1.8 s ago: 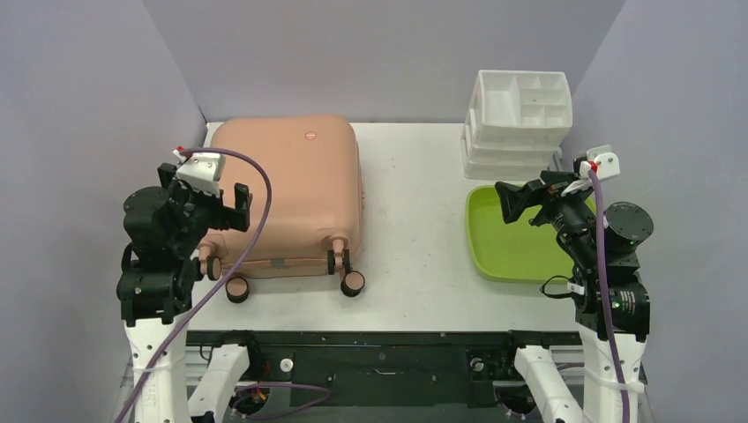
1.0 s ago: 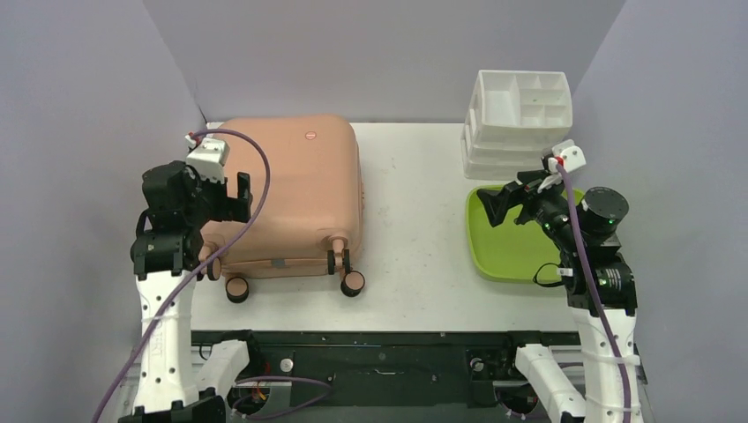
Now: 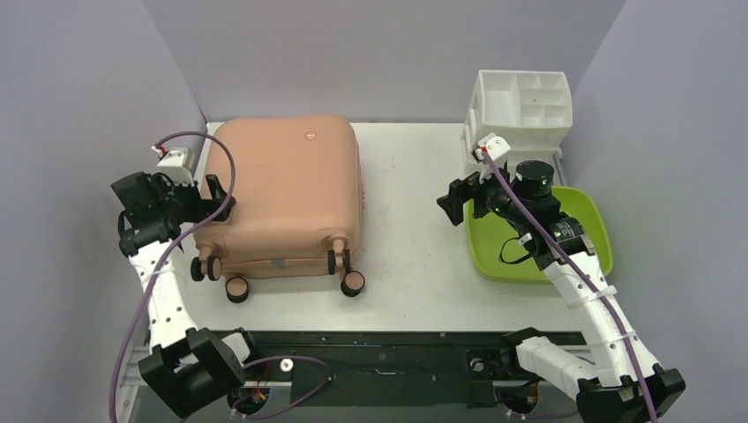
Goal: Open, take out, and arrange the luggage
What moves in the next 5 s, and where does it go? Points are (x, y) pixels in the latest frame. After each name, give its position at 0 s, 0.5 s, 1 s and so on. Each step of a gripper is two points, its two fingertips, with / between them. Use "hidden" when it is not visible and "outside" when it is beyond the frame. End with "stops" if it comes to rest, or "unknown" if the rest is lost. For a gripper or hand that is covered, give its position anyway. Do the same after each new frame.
pink wheeled suitcase: (282, 196) (282, 196) (282, 196) (282, 196) (301, 194) (336, 188) (343, 186) stops
left gripper: (210, 175)/(230, 210) (259, 185)/(273, 214) (225, 187)/(240, 216) (190, 189)/(207, 218) (208, 194)/(219, 220) (265, 202)/(266, 227) (282, 234)/(289, 259) (297, 251)/(305, 277) (305, 260)/(308, 282) (301, 260)/(305, 280) (297, 259)/(302, 277)
right gripper: (437, 200)/(456, 226) (436, 206)/(456, 230) (433, 211)/(454, 235) (430, 216)/(452, 241) (429, 216)/(450, 240) (428, 211)/(448, 233) (415, 233)/(442, 251) (405, 261)/(436, 273) (419, 237)/(447, 256) (430, 220)/(453, 242) (438, 206)/(456, 230)

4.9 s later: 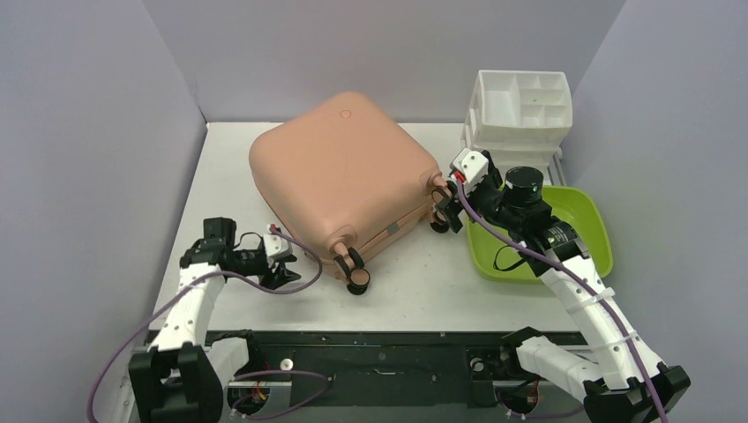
pink wheeled suitcase: (346, 185) (346, 185) (346, 185) (346, 185) (346, 185) (345, 186) (342, 193) (338, 195) (322, 192) (308, 188) (314, 186)
left gripper: (296, 258)/(300, 277) (308, 260)/(313, 276) (311, 260)/(316, 272) (312, 258)/(316, 267) (314, 259)/(317, 267) (318, 263)/(320, 270) (327, 275)/(328, 281) (330, 280)/(331, 286) (334, 277)/(335, 283) (338, 264)/(338, 279) (322, 220)/(327, 253)
right gripper: (437, 208)/(456, 231) (441, 195)/(459, 224) (443, 184)/(458, 214) (445, 172)/(456, 204) (442, 172)/(452, 204) (437, 175)/(446, 206) (432, 180)/(442, 207) (426, 178)/(435, 207) (408, 164)/(416, 195) (399, 170)/(412, 196) (408, 236)/(432, 253)

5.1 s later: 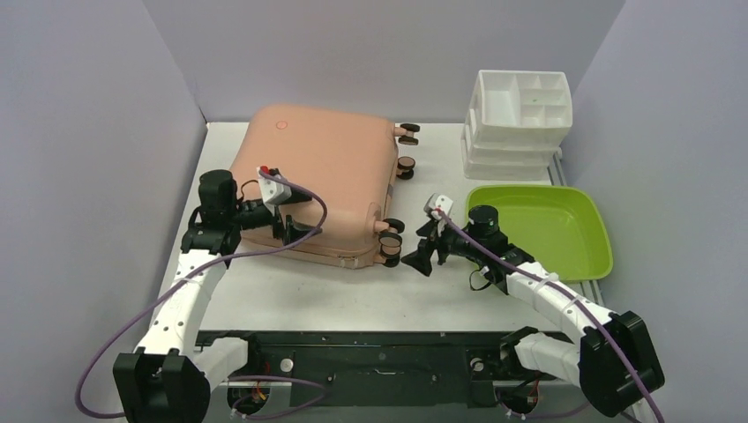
pink wheeled suitcase: (316, 186) (317, 185) (316, 183) (304, 171) (290, 163) (286, 161) stops
left gripper: (312, 197)/(321, 231) (306, 177)/(322, 202) (311, 167)/(325, 187) (308, 149)/(315, 174) (291, 137)/(293, 167) (282, 138)/(288, 166) (293, 151)/(307, 171) (302, 150)/(317, 171) (312, 150)/(327, 172) (322, 149)/(337, 173) (332, 149)/(347, 173)
right gripper: (402, 259)/(428, 276) (383, 277)/(405, 292) (383, 246)/(393, 267) (383, 209)/(389, 237) (374, 192)/(381, 223) (369, 206)/(378, 230) (346, 228)/(361, 247) stops

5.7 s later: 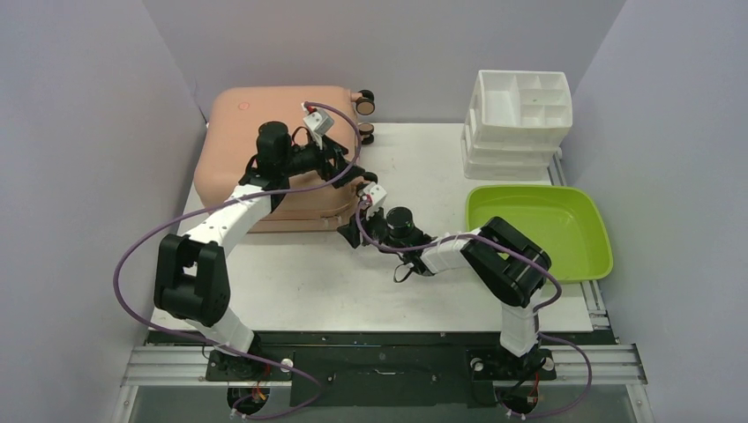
left gripper: (346, 148)/(362, 174) (345, 149)/(362, 174) (345, 149)/(361, 174) (347, 153)/(363, 177) (347, 155)/(362, 179) (344, 155)/(360, 181) (341, 156)/(357, 181) (338, 156)/(354, 180) stops

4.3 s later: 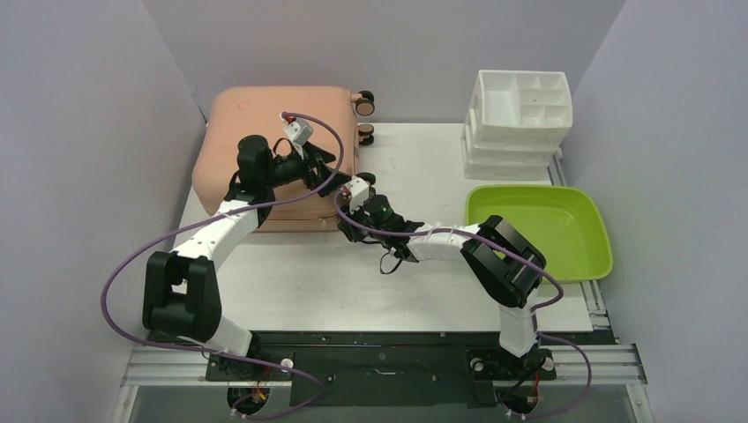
left gripper: (333, 157)/(349, 179) (333, 157)/(349, 179) (333, 158)/(349, 180) (333, 158)/(349, 180) (333, 159)/(349, 181) (332, 161)/(348, 184) (331, 165)/(347, 187) (337, 162)/(352, 184) (344, 160)/(357, 181) (351, 157)/(361, 178) (357, 154)/(366, 175)
right gripper: (339, 222)/(351, 241) (336, 224)/(349, 242) (333, 227)/(348, 243) (335, 226)/(350, 242) (340, 222)/(354, 240) (351, 214)/(365, 232) (363, 205)/(377, 222) (363, 204)/(376, 220) (363, 203)/(375, 217) stops

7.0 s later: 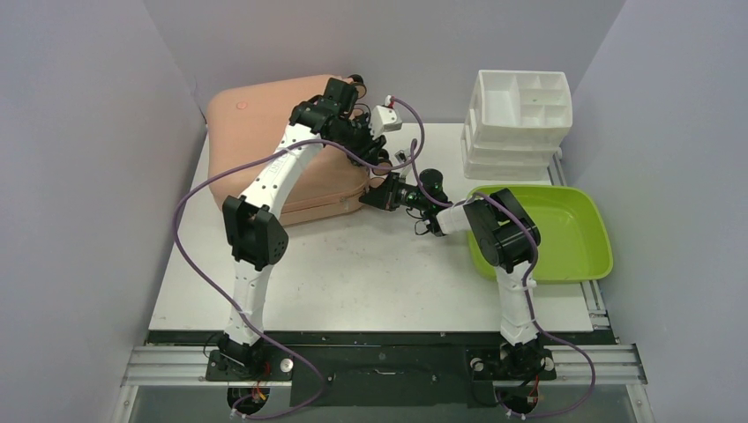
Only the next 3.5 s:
left gripper: (385, 144)/(386, 164) (384, 145)/(385, 165) (386, 149)/(387, 164) (375, 172)/(366, 192) (370, 184)/(363, 204) (388, 146)/(380, 172) stops

